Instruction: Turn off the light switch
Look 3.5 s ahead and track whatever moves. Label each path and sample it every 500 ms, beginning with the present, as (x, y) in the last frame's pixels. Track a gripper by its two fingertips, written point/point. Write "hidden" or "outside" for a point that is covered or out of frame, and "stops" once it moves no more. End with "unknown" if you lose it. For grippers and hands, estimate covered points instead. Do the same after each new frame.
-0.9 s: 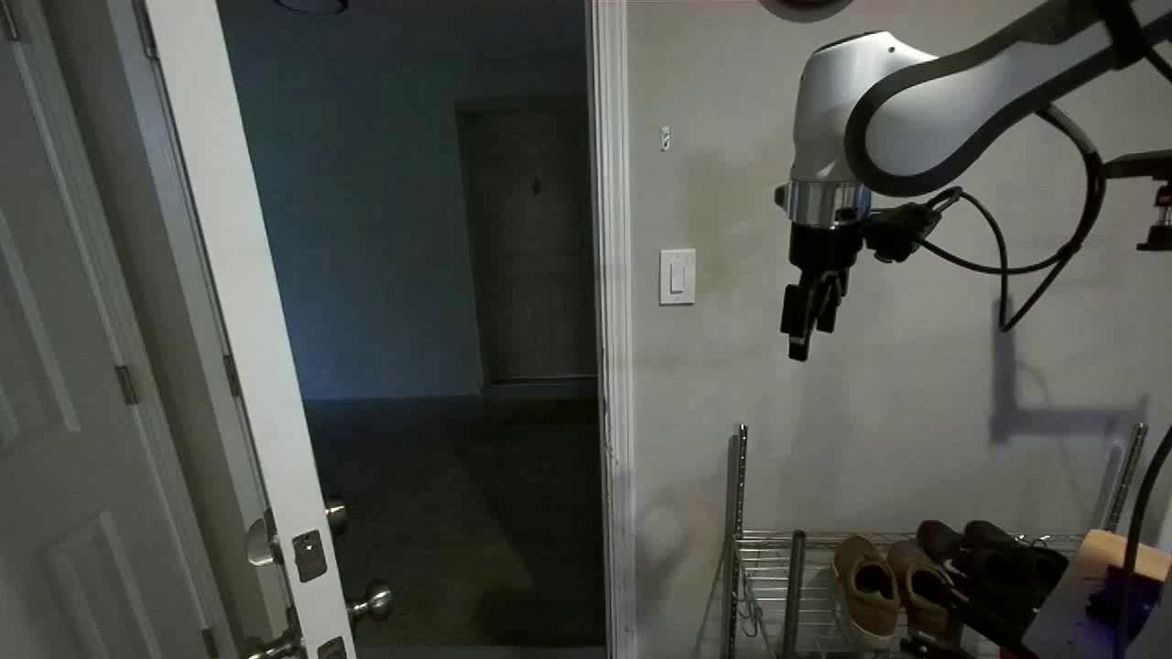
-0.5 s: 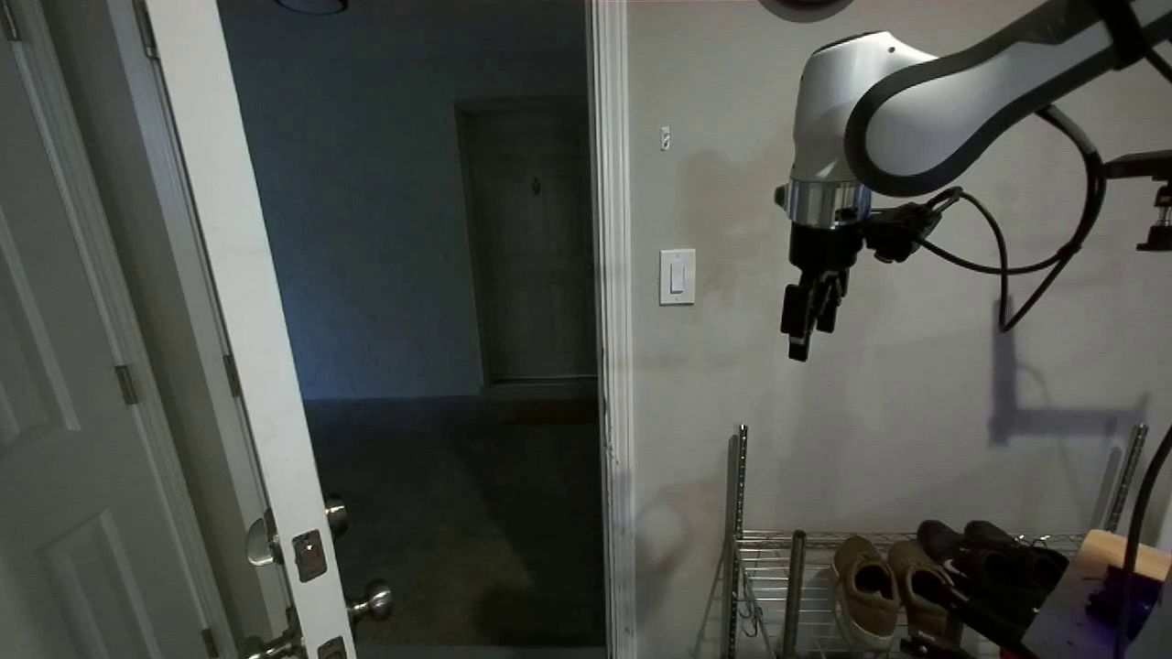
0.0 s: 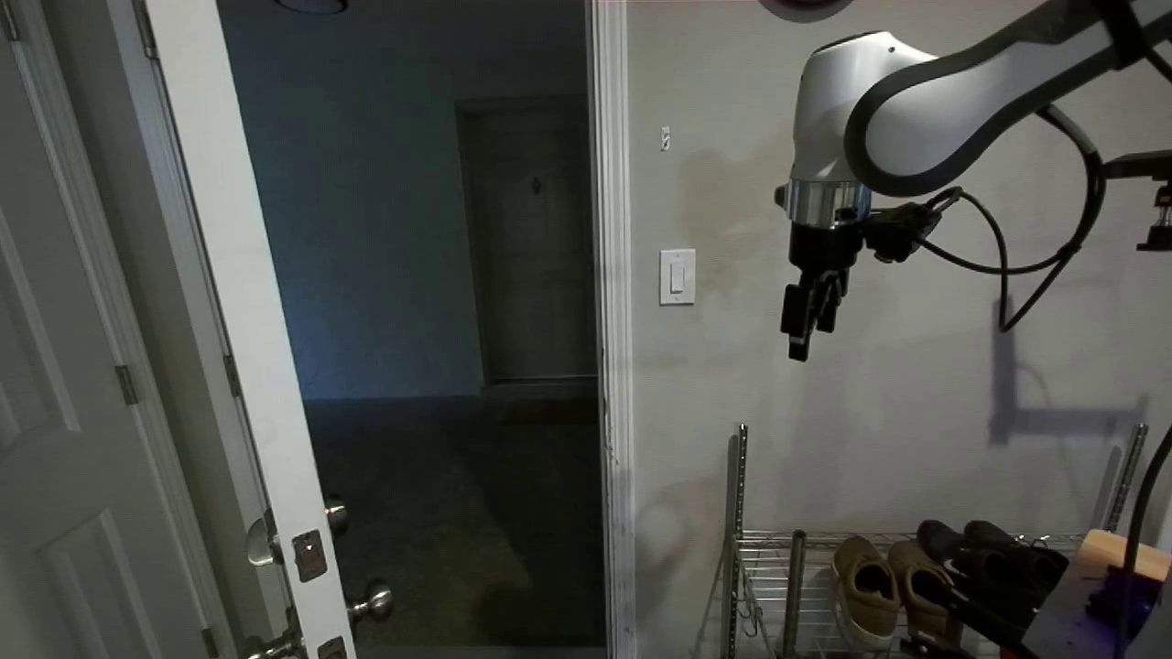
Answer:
black robot gripper: (798, 357)/(826, 329) (799, 359)/(822, 334) (780, 355)/(793, 344) (753, 340)/(762, 332) (725, 325)/(730, 320) (706, 313)/(710, 310) (692, 304)/(696, 301) (678, 294)/(682, 292)

